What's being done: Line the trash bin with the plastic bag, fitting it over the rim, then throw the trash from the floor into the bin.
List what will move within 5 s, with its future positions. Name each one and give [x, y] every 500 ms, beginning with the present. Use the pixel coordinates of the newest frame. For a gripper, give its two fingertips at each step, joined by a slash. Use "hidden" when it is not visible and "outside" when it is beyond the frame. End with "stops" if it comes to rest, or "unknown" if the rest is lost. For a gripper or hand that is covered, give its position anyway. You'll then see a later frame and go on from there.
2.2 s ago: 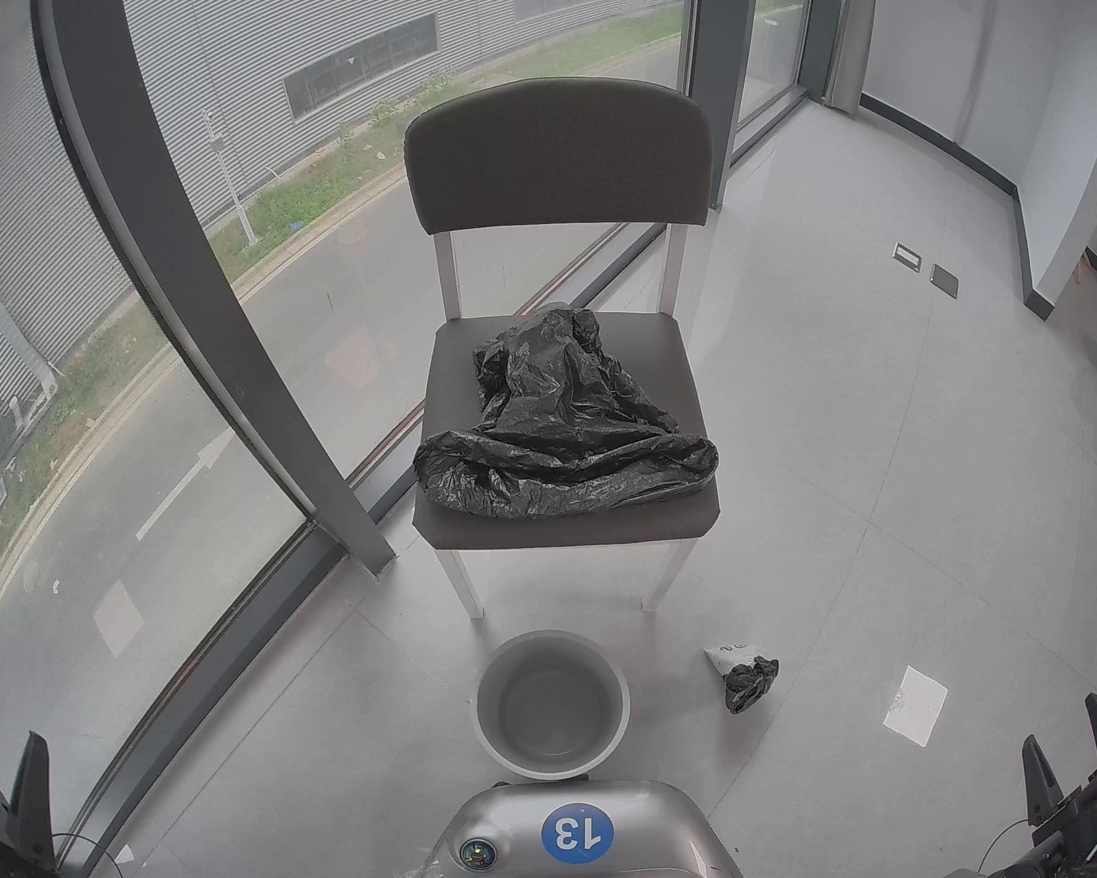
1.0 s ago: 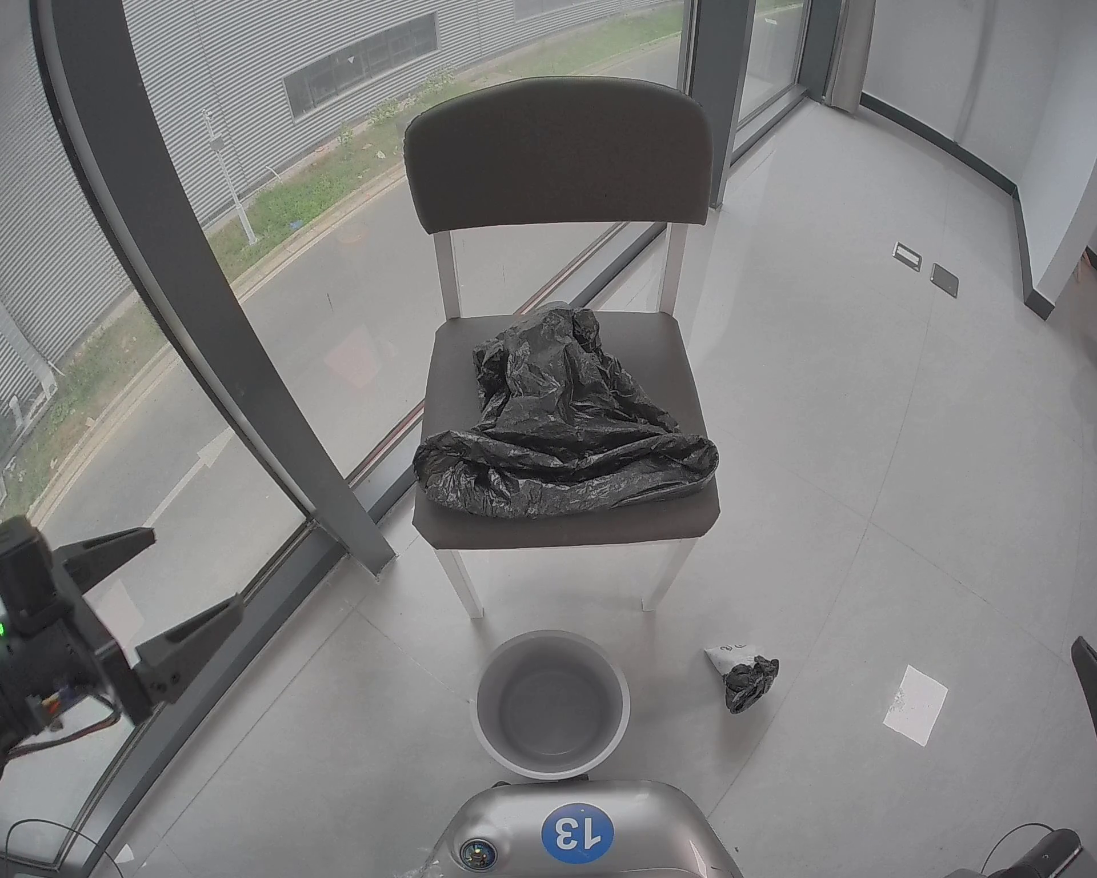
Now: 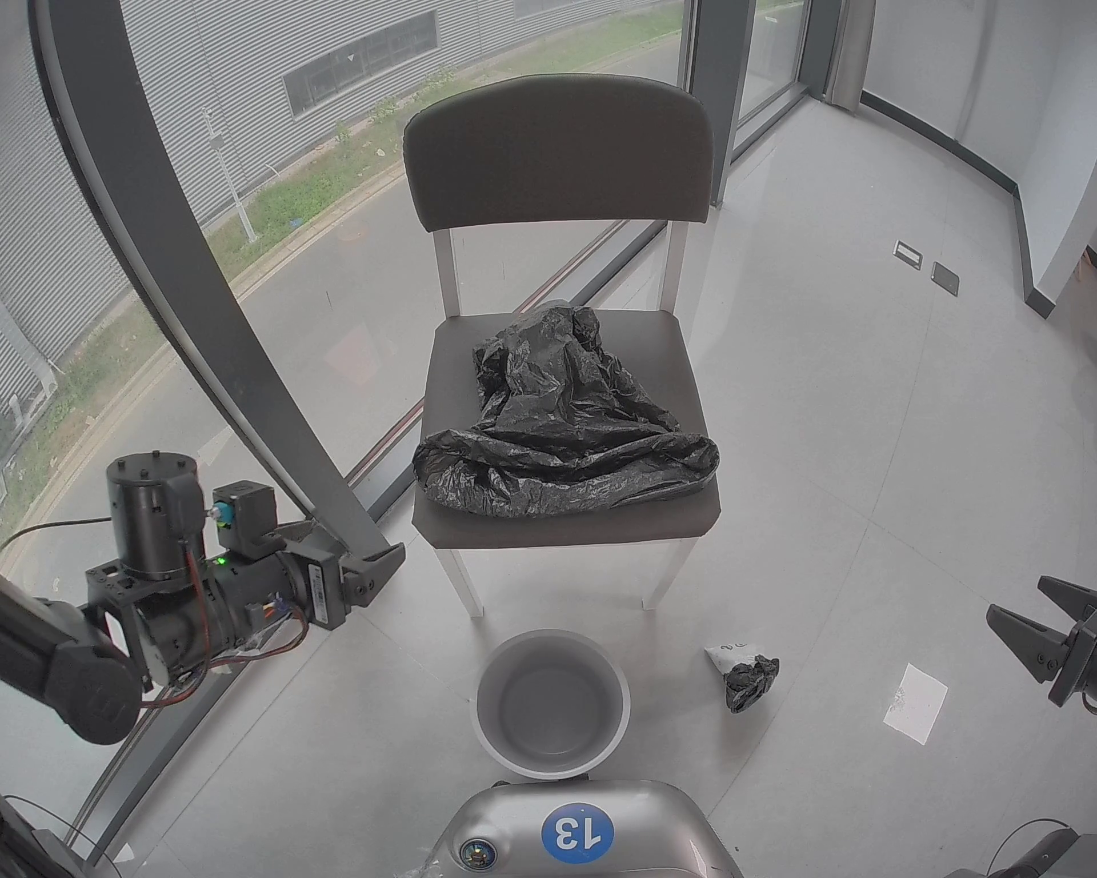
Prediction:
robot's left gripper: [315, 527]/[403, 554] [364, 480]/[450, 496] [398, 476]/[480, 489] [419, 467]/[498, 476] [424, 463]/[502, 473] [415, 458]/[488, 470] [453, 466]/[457, 467] [446, 464]/[450, 464] [426, 470]/[430, 471] [415, 469]/[431, 472] [390, 464]/[465, 477]
robot's right gripper: [997, 606]/[1044, 582] [1011, 631]/[1053, 592] [1012, 697]/[1059, 631] [1015, 712]/[1061, 641] [1024, 716]/[1068, 641] [1027, 720]/[1072, 644] [1025, 720]/[1070, 645] [1009, 637]/[1056, 588] [944, 543]/[995, 521] [927, 558]/[978, 538] [927, 559]/[978, 533]

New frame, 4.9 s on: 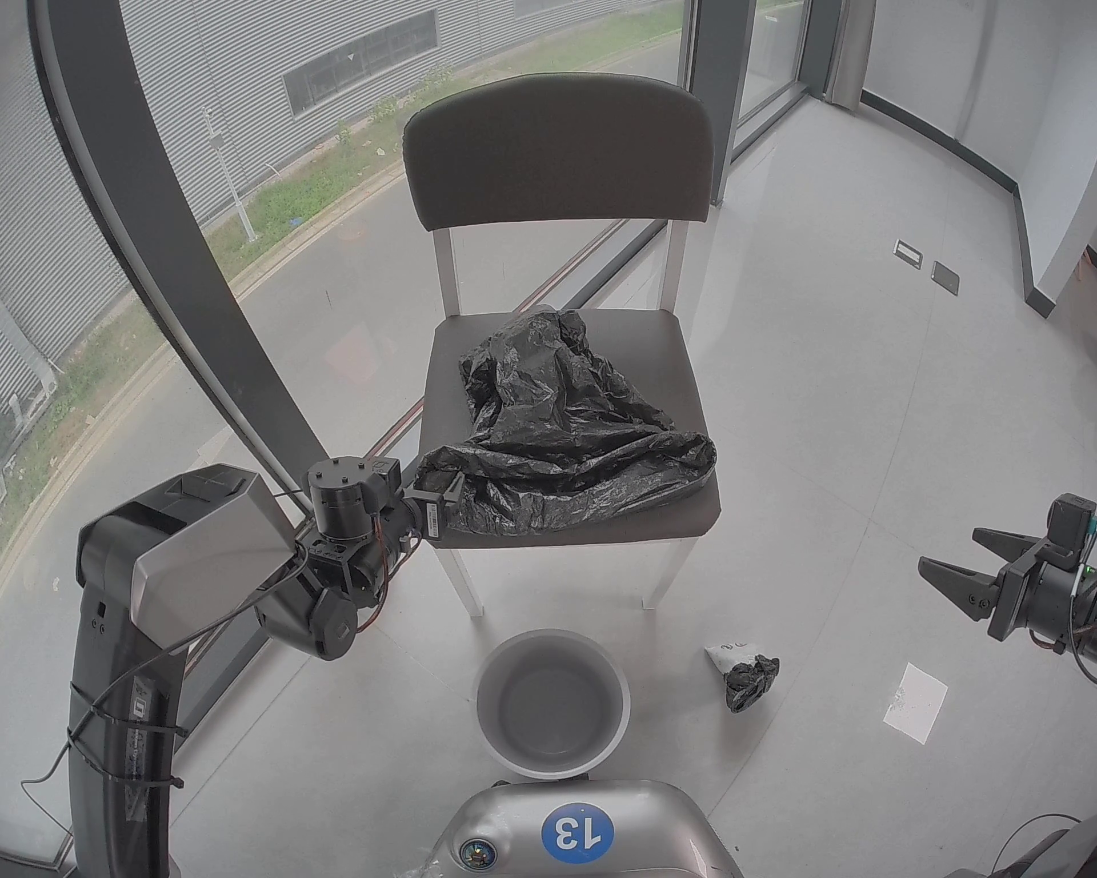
black plastic bag: [555, 434] [555, 434] [555, 434] [553, 434] [547, 435] [545, 436] [555, 440] [562, 446] [559, 451] [562, 466] [562, 469]
robot's left gripper: [389, 468]/[464, 480] [397, 465]/[471, 478] [397, 469]/[469, 483] [417, 469]/[452, 475] [429, 483]/[432, 483] [427, 479]/[430, 480] [449, 475]/[452, 476] [456, 499]/[459, 500] [463, 515]/[466, 516] [480, 545]/[483, 546] [487, 550]/[491, 551]
robot's right gripper: [925, 560]/[976, 535] [937, 553]/[987, 525] [940, 553]/[990, 523] [943, 551]/[993, 521] [935, 550]/[985, 523] [870, 478]/[922, 473] [805, 432]/[858, 432] [777, 452]/[830, 449] [760, 452]/[813, 449] [754, 459]/[806, 455] [739, 436]/[792, 432]

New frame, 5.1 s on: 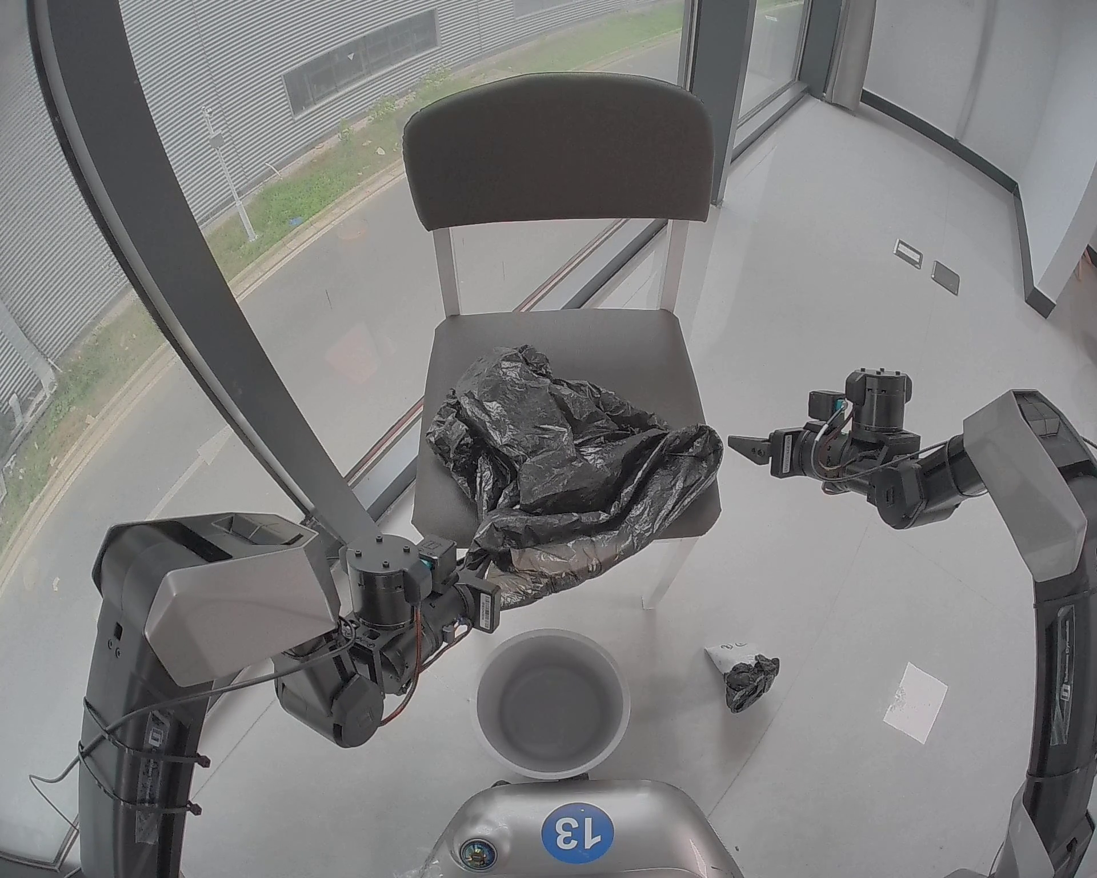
black plastic bag: [562, 470] [572, 467] [582, 465] [592, 464] [599, 466] [604, 466] [609, 469] stops
robot's left gripper: [489, 555]/[493, 556] [508, 567]/[512, 569] [515, 531]/[518, 532] [515, 537]/[518, 538] [534, 542]/[537, 543] [529, 542]/[533, 544] [514, 542]/[517, 543] [500, 546]/[503, 548] stops
robot's right gripper: [732, 437]/[785, 433] [728, 455]/[781, 450] [729, 447]/[782, 442] [725, 441]/[777, 437] [724, 459]/[776, 455] [751, 455]/[759, 455] [759, 470]/[761, 470] [753, 469]/[762, 469] [724, 462]/[778, 457] [722, 472]/[769, 468] [744, 469]/[746, 468]

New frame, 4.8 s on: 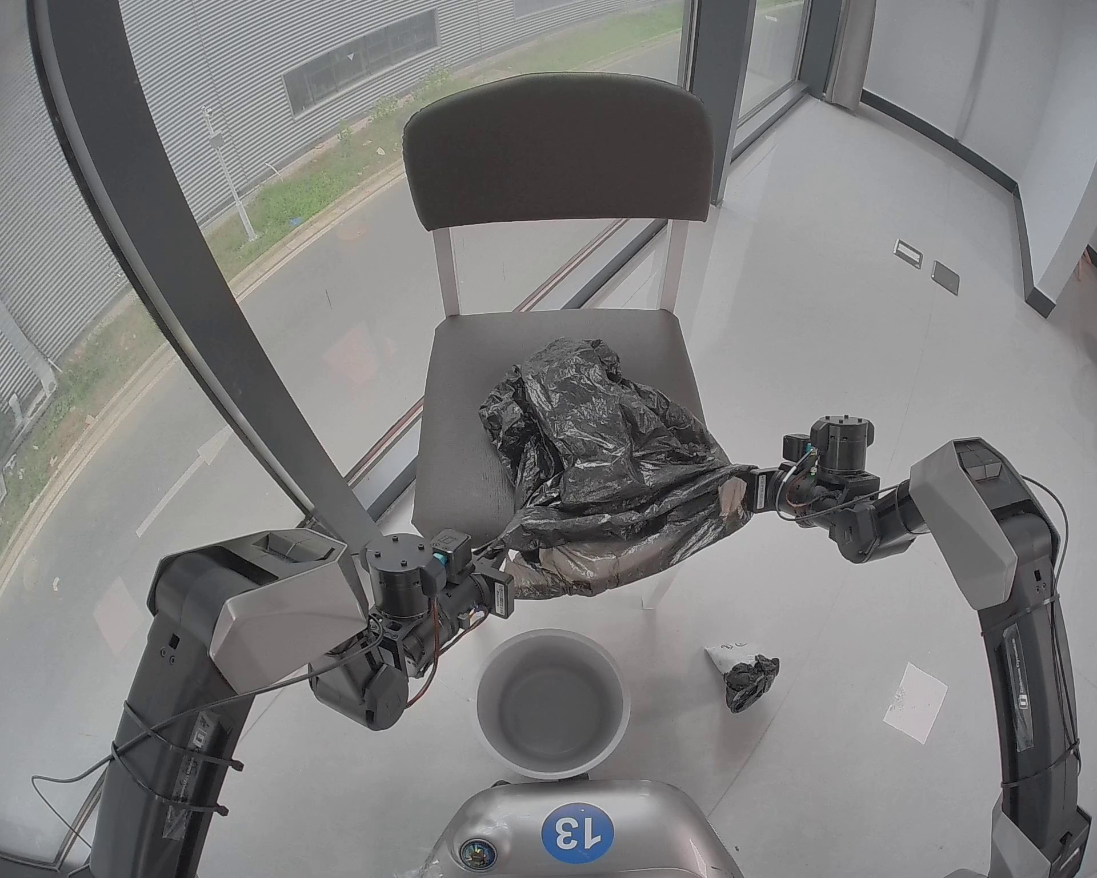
black plastic bag: [607, 475] [603, 478] [564, 540] [548, 605] [540, 652] [537, 688] [534, 723] [539, 757] [550, 791] [552, 764] [560, 747]
robot's left gripper: [508, 542]/[511, 543] [499, 545]/[502, 546] [442, 604]/[445, 605] [423, 641]/[426, 642] [413, 683]/[416, 685] [415, 688]/[419, 690] [426, 716]/[429, 719] [453, 730]/[456, 732] [454, 751]/[457, 753] stops
robot's right gripper: [743, 472]/[746, 471] [746, 475]/[748, 475] [714, 523]/[716, 522] [668, 600]/[671, 599] [648, 698]/[651, 696] [634, 748]/[638, 746] [618, 781]/[621, 779] [628, 779]/[631, 777] [626, 832]/[629, 830] [646, 801]/[649, 799] [670, 757]/[673, 755]

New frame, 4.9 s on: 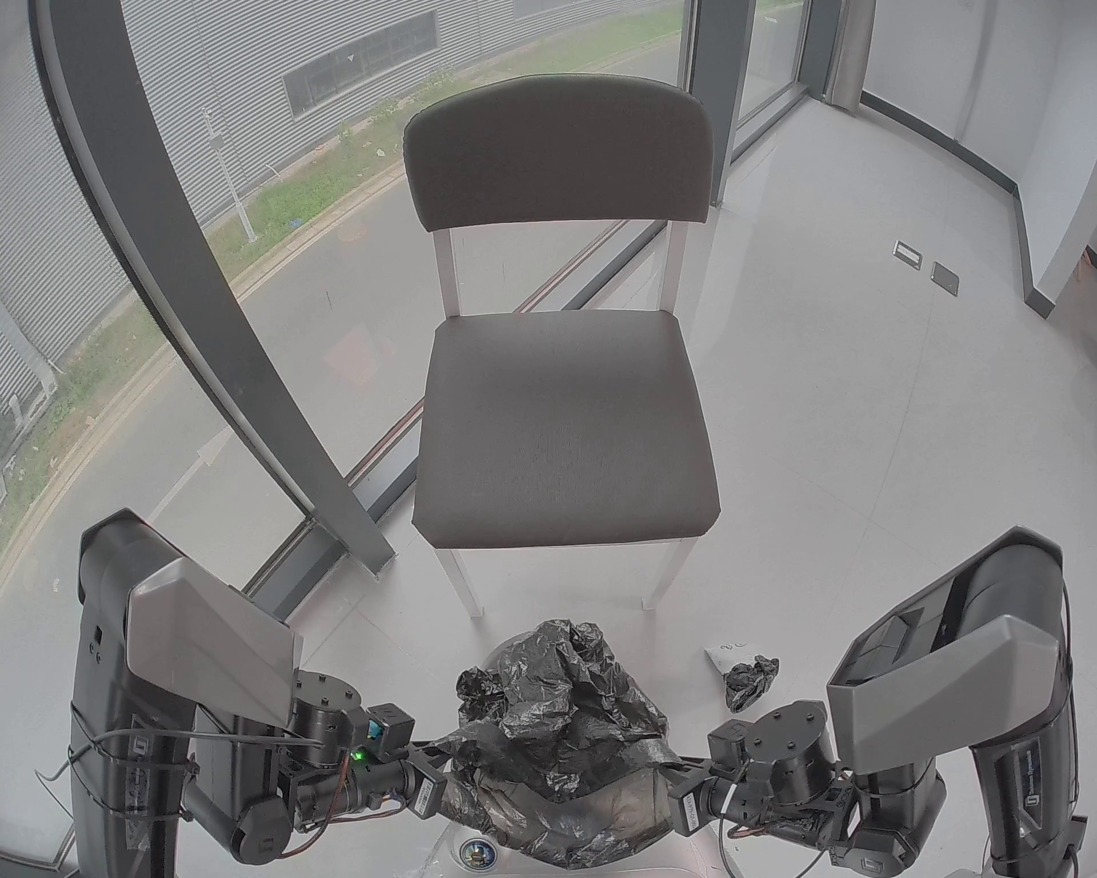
black plastic bag: [557, 748] [574, 746] [593, 729] [602, 707] [620, 684] [636, 653] [638, 619] [607, 698] [588, 744] [597, 742] [604, 753]
robot's left gripper: [454, 748]/[457, 751] [451, 768]/[454, 771] [468, 759]/[471, 762] [462, 723]/[466, 726] [472, 703]/[476, 706] [497, 638]/[501, 641] [452, 611]/[456, 612] [465, 689]/[469, 690] [456, 735]/[460, 737] [484, 718]/[488, 720] [480, 730]/[483, 732]
robot's right gripper: [662, 764]/[665, 763] [694, 727]/[698, 725] [725, 698]/[729, 696] [763, 692]/[767, 690] [771, 692]/[775, 690] [808, 631]/[811, 630] [840, 551]/[843, 551] [763, 663]/[766, 662] [723, 720]/[726, 719] [740, 719]/[743, 718] [749, 742]/[752, 741]

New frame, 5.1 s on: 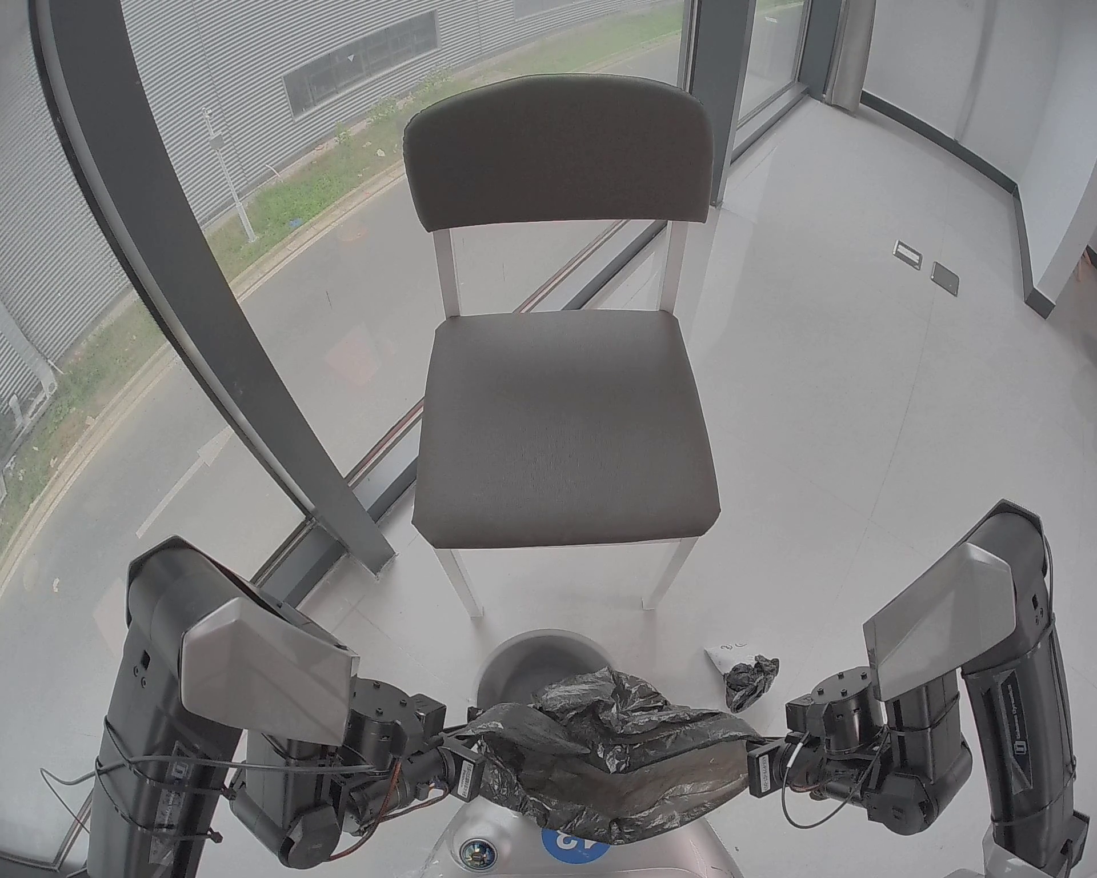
black plastic bag: [605, 756] [611, 755] [606, 743] [598, 729] [590, 714] [583, 700] [575, 686] [568, 671] [560, 657] [559, 641] [554, 635]
robot's left gripper: [479, 731]/[482, 733] [486, 736]/[489, 738] [486, 736]/[490, 737] [490, 737]/[493, 739] [490, 733]/[493, 734] [484, 712]/[488, 713] [462, 644]/[466, 645] [410, 644]/[414, 645] [393, 614]/[396, 615] [392, 596]/[395, 596] [388, 592]/[391, 593]
robot's right gripper: [751, 744]/[754, 743] [761, 740]/[764, 739] [760, 716]/[763, 715] [759, 700]/[762, 698] [754, 692]/[758, 691] [752, 680]/[756, 679] [758, 616]/[761, 616] [723, 623]/[726, 622] [692, 633]/[695, 633] [735, 594]/[738, 594] [719, 600]/[722, 599]

